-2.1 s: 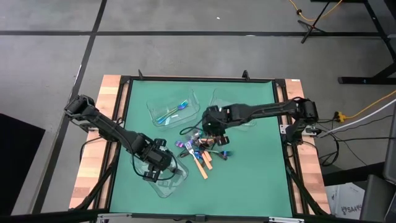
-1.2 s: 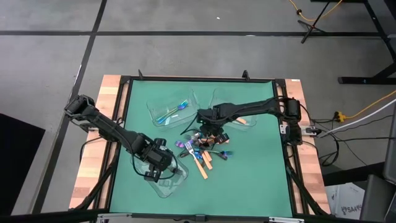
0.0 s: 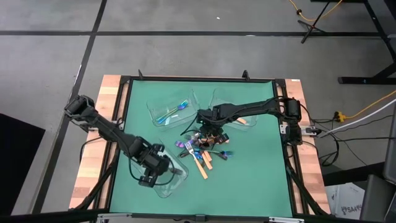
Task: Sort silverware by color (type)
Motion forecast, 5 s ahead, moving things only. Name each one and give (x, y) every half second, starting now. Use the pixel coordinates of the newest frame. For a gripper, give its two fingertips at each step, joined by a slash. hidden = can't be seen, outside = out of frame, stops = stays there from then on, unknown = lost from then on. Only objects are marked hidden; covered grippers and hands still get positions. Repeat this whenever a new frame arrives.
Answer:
black fork: (211, 146) (211, 146) (211, 145) (211, 143) (212, 140) (211, 140) (210, 140) (209, 140) (209, 139) (208, 138) (206, 134)

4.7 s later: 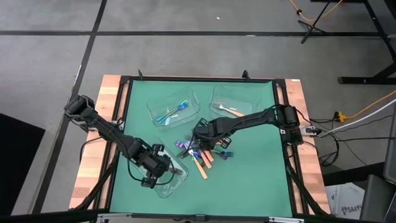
black fork: (208, 137) (204, 134) (195, 137) (182, 144) (176, 154) (174, 158) (172, 162) (171, 163) (171, 164) (169, 157) (167, 150)
robot's left gripper: (162, 169)/(161, 173) (161, 169)/(161, 173) (167, 153)/(168, 157) (169, 142)/(171, 145) (169, 136)/(171, 138) (169, 137)/(172, 138) (170, 138)/(172, 139) (170, 138)/(173, 139) (172, 138)/(172, 139) (171, 138)/(171, 138) (171, 135)/(171, 135)
robot's right gripper: (210, 133)/(210, 133) (204, 132)/(204, 132) (193, 135)/(193, 135) (180, 142)/(180, 142) (174, 150)/(174, 150) (172, 152)/(172, 152) (169, 152)/(169, 152) (169, 152)/(169, 152) (169, 152)/(169, 152) (170, 152)/(168, 152) (176, 144)/(173, 142)

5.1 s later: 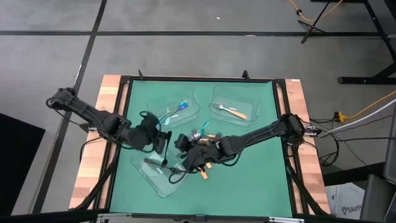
black fork: (166, 151) (166, 156) (169, 160) (172, 162) (172, 161) (172, 161) (171, 161) (171, 161) (171, 161) (170, 162) (166, 165)
robot's left gripper: (171, 136)/(171, 136) (166, 144)/(166, 144) (169, 150)/(169, 150) (170, 151)/(170, 151) (171, 152)/(171, 152) (171, 153)/(171, 153) (171, 153)/(171, 153) (171, 153)/(171, 153) (171, 152)/(171, 153) (171, 153)/(171, 153) (168, 153)/(169, 157)
robot's right gripper: (179, 144)/(176, 142) (191, 138)/(188, 135) (190, 139)/(187, 136) (186, 149)/(183, 145) (183, 156)/(181, 151) (176, 159)/(175, 154) (175, 164)/(174, 159) (174, 163)/(173, 159) (173, 160)/(173, 160) stops

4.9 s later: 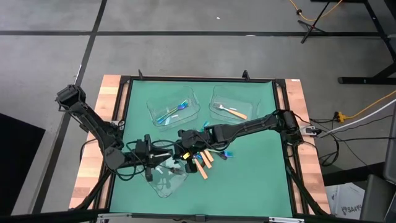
robot's left gripper: (170, 152)/(171, 156) (158, 145)/(158, 149) (157, 136)/(158, 141) (163, 138)/(163, 143) (171, 147)/(171, 151) (170, 148)/(171, 153) (170, 150)/(171, 154) (170, 151)/(170, 152) (164, 161)/(164, 162) (157, 169)/(157, 170) (149, 163)/(149, 163)

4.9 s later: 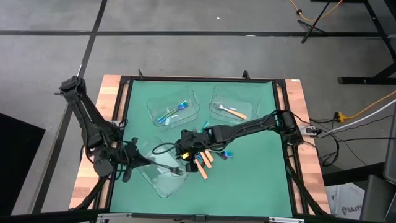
black fork: (165, 167) (167, 167) (170, 168) (173, 168) (170, 166) (169, 165) stops
clear plastic container: (161, 168) (164, 168) (168, 168) (170, 168) (168, 167) (166, 165) (165, 165) stops
robot's left gripper: (151, 163)/(151, 163) (146, 159)/(146, 159) (145, 160)/(145, 160) (145, 159)/(145, 161) (142, 162)/(142, 165) (141, 163)/(141, 165) (138, 166)/(139, 168) (144, 168)/(144, 170) (155, 158)/(154, 160) (158, 152)/(158, 154) (158, 152)/(158, 154)
robot's right gripper: (177, 158)/(177, 156) (178, 158)/(178, 156) (178, 158)/(178, 156) (178, 158)/(178, 156) (182, 151)/(182, 148) (185, 150)/(184, 148) (190, 148)/(190, 145) (205, 144)/(205, 142) (216, 150)/(216, 147) (216, 151)/(216, 149) (217, 153)/(218, 150)

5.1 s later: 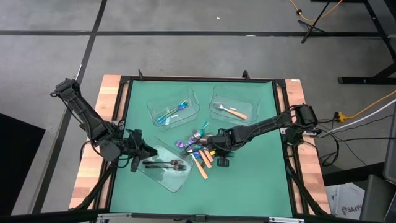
iridescent fork: (217, 152) (217, 152) (217, 152) (217, 152) (211, 149) (201, 142) (194, 134) stops
robot's left gripper: (158, 152)/(158, 154) (158, 152)/(158, 154) (158, 152)/(158, 154) (158, 150)/(158, 152) (159, 144)/(159, 146) (163, 134)/(164, 135) (170, 126)/(171, 128) (180, 135)/(181, 136) (186, 145)/(186, 146) stops
robot's right gripper: (217, 153)/(217, 150) (218, 153)/(218, 150) (217, 153)/(217, 151) (217, 152)/(217, 152) (216, 151)/(216, 151) (206, 142)/(206, 142) (197, 130)/(197, 130) stops

